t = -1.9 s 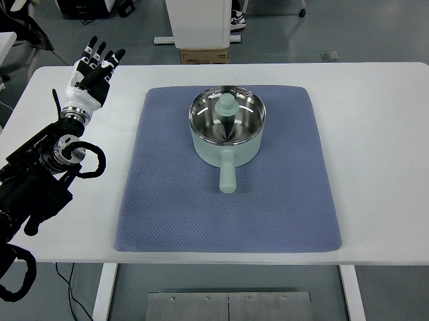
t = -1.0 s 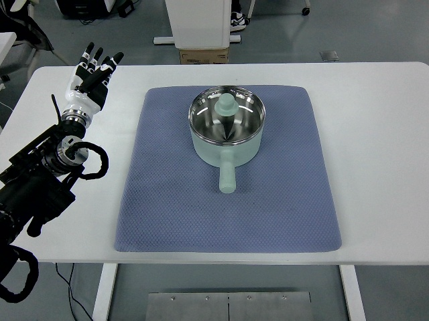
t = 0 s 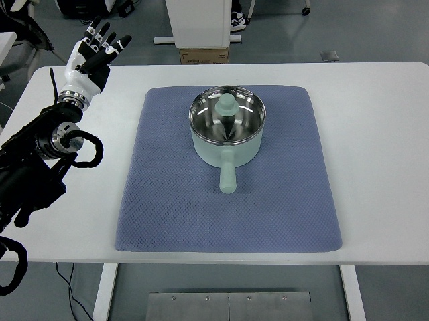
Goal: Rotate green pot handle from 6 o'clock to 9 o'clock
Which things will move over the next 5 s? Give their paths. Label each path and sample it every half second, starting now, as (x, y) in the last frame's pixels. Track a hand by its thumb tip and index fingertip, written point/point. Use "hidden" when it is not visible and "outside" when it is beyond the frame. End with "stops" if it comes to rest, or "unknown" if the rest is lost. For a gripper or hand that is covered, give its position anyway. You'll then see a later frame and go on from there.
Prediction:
black and white robot hand: (130, 37)/(99, 17) (146, 41)/(125, 0) (157, 68)/(149, 0) (185, 107)/(210, 33) (198, 143)/(251, 89) (215, 162)/(287, 127) (211, 181)/(287, 162) (196, 197)/(268, 189) (191, 204)/(259, 200) (188, 209)/(255, 207) (182, 210)/(248, 208)

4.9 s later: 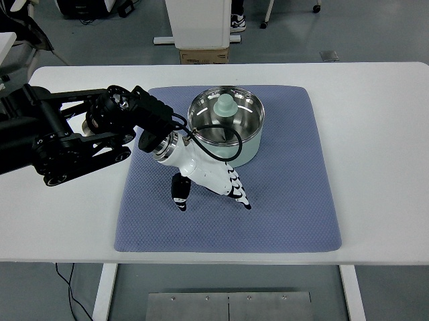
green pot with lid: (226, 130) (224, 130) (221, 130) (218, 129) (215, 128) (212, 126) stops
black and white robot hand: (184, 210)/(250, 208) (176, 208)/(242, 206) (164, 203)/(229, 197) (148, 200)/(213, 193) (133, 197)/(197, 189) (120, 186)/(182, 172) (117, 180)/(177, 165) (116, 178)/(175, 160) (120, 157)/(177, 125) (124, 135)/(179, 91) (134, 94)/(158, 40)

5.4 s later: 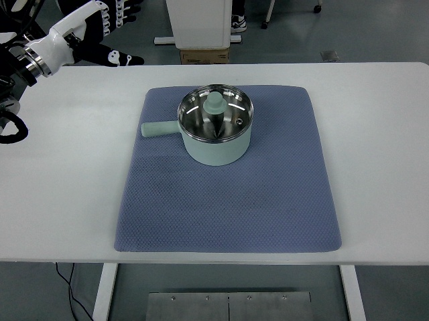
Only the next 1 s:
black and white robot hand: (143, 61)/(141, 0) (136, 36)/(112, 0) (129, 45)/(95, 19)

